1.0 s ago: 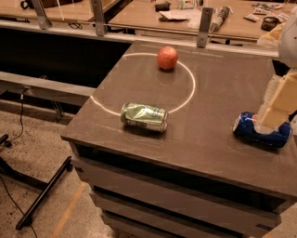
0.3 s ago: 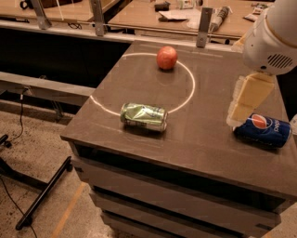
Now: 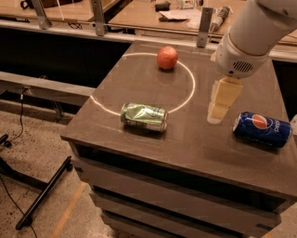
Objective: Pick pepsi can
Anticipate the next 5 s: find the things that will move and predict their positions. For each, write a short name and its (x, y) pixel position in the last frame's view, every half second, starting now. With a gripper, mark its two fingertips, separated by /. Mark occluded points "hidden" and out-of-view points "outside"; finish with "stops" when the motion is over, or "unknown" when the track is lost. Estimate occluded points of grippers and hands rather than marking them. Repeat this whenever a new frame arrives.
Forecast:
blue Pepsi can: (263, 130) (263, 130) (263, 130) (263, 130) (263, 130) (263, 130) (263, 130) (263, 129) (266, 128) (267, 121) (271, 110)
robot gripper with yellow fingers: (214, 120)/(219, 93) (218, 122)/(223, 95) (229, 127)/(233, 99) (235, 132)/(239, 104) (241, 138)/(245, 109) (241, 139)/(245, 111) (240, 140)/(245, 113) (241, 139)/(246, 114) (241, 133)/(246, 114) (242, 127)/(246, 108) (244, 116)/(248, 97)

